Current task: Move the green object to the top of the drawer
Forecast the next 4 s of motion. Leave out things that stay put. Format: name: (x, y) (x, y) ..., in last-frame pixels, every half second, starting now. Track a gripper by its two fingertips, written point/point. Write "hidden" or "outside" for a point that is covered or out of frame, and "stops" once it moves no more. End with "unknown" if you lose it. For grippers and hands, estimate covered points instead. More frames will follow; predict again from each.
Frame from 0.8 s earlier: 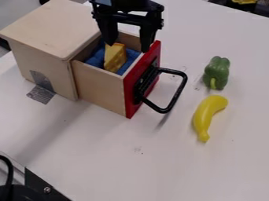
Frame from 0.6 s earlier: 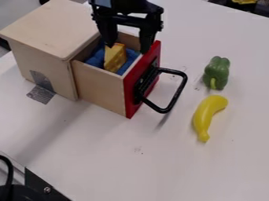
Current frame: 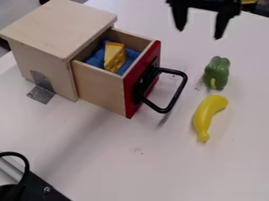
green bell pepper: (217, 73) (216, 73) (213, 73) (214, 70) (215, 42) (188, 19) (142, 22) (95, 24) (72, 22)
black robot gripper: (181, 31)/(217, 39) (200, 37)/(235, 41) (198, 61)/(230, 66) (198, 70)/(228, 76) (200, 46)/(230, 53) (175, 23)/(204, 31) (130, 25)/(159, 32) (85, 27)/(113, 34) (61, 24)/(89, 31)

